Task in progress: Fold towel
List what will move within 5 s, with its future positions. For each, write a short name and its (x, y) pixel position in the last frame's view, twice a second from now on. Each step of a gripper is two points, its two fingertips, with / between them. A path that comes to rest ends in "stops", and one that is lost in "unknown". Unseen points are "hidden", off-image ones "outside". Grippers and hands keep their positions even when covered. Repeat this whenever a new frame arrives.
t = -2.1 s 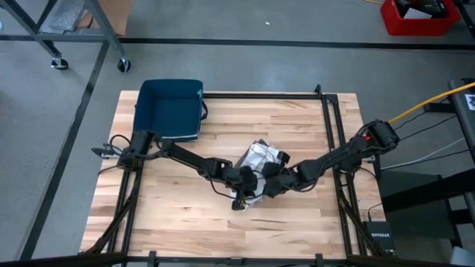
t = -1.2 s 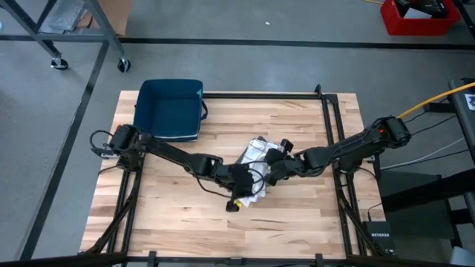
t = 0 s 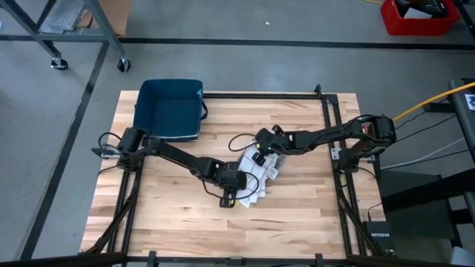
robot's left gripper: (239, 189)/(239, 189) (238, 195)/(238, 195) (238, 167)/(238, 167) (234, 162)/(234, 162) (233, 159)/(233, 161) (232, 156)/(234, 163) (233, 159)/(236, 165) (233, 159)/(236, 165) (233, 161)/(236, 167) (238, 159)/(241, 166) (238, 158)/(241, 164)
robot's right gripper: (256, 144)/(257, 143) (259, 140)/(260, 138) (268, 145)/(270, 144) (276, 170)/(277, 169) (271, 186)/(273, 185) (260, 191)/(266, 190) (267, 193)/(272, 192) (268, 196)/(273, 195) (268, 204)/(277, 202) (260, 191)/(269, 192) (260, 179)/(269, 181)

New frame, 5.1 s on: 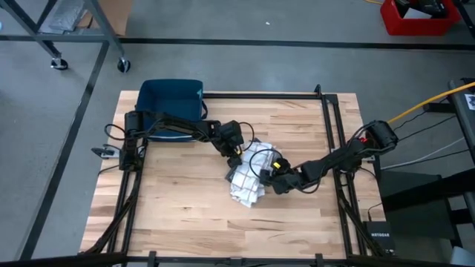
white checked towel: (252, 174) (251, 172) (253, 170) (250, 169) (243, 161) (233, 144) (223, 118) (202, 106) (182, 105) (177, 109) (178, 110)
gray towel: (250, 167) (250, 166) (250, 166) (247, 165) (240, 157) (231, 141) hidden hidden hidden hidden hidden
robot's left gripper: (238, 159)/(241, 164) (242, 162)/(244, 167) (243, 168)/(244, 172) (244, 168)/(244, 169) (239, 164)/(240, 165) (228, 148)/(229, 149) (218, 122)/(218, 123) (200, 113)/(201, 113) (172, 109)/(173, 109) (168, 112)/(169, 112) (167, 110)/(170, 112)
robot's right gripper: (259, 178)/(268, 180) (255, 173)/(264, 176) (254, 169)/(261, 171) (253, 169)/(255, 170) (246, 164)/(249, 165) (235, 144)/(237, 145) (225, 115)/(227, 115) (204, 106)/(206, 106) (178, 105)/(180, 105) (178, 109)/(181, 109) (179, 108)/(183, 108)

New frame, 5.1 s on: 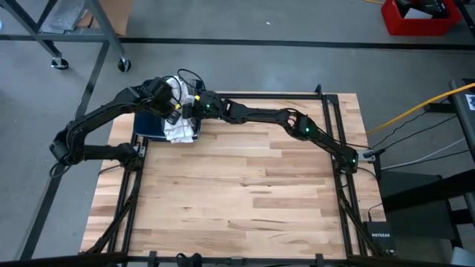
white checked towel: (178, 111) (175, 115) (173, 118) (173, 119) (174, 119) (189, 118) stops
gray towel: hidden hidden (186, 105) (186, 105) (188, 105) (200, 106) stops
blue fabric bin: (168, 111) (168, 111) (168, 111) (168, 111) (170, 110) (183, 112) stops
robot's left gripper: (167, 109)/(170, 111) (160, 102)/(166, 106) (158, 101)/(165, 105) (159, 101)/(164, 105) (159, 102)/(163, 104) (164, 102)/(166, 104) (177, 106)/(177, 107) (199, 103)/(199, 103) (201, 108)/(201, 109) (201, 98)/(201, 98) (177, 93)/(177, 93)
robot's right gripper: (179, 107)/(184, 107) (181, 100)/(188, 100) (179, 100)/(186, 101) (178, 99)/(184, 99) (184, 107)/(192, 107) (205, 106)/(214, 103) (203, 99)/(212, 95) (207, 107)/(214, 102) (219, 101)/(224, 96) (218, 98)/(223, 92) (230, 87)/(235, 81)

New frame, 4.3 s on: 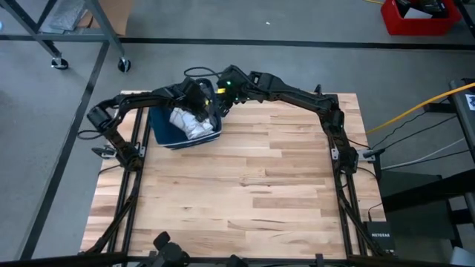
robot's left gripper: (202, 107)/(202, 107) (193, 89)/(193, 89) (160, 109)/(161, 109) (164, 137)/(164, 137) (182, 142)/(182, 142) (187, 155)/(187, 155) (187, 158)/(187, 158) stops
robot's right gripper: (219, 99)/(224, 93) (220, 92)/(225, 86) (245, 90)/(250, 82) (278, 104)/(286, 97) (278, 135)/(285, 128) (236, 160)/(238, 148) (260, 128)/(261, 117) (269, 144)/(270, 135) (273, 152)/(274, 145) (279, 153)/(280, 146) (279, 152)/(282, 145)

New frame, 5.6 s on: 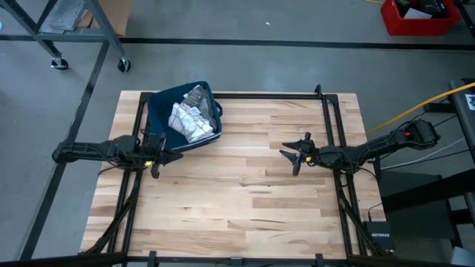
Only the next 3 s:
robot's right gripper: (280, 151)/(282, 144) (283, 149)/(285, 143) (288, 145)/(291, 139) (295, 140)/(297, 134) stops

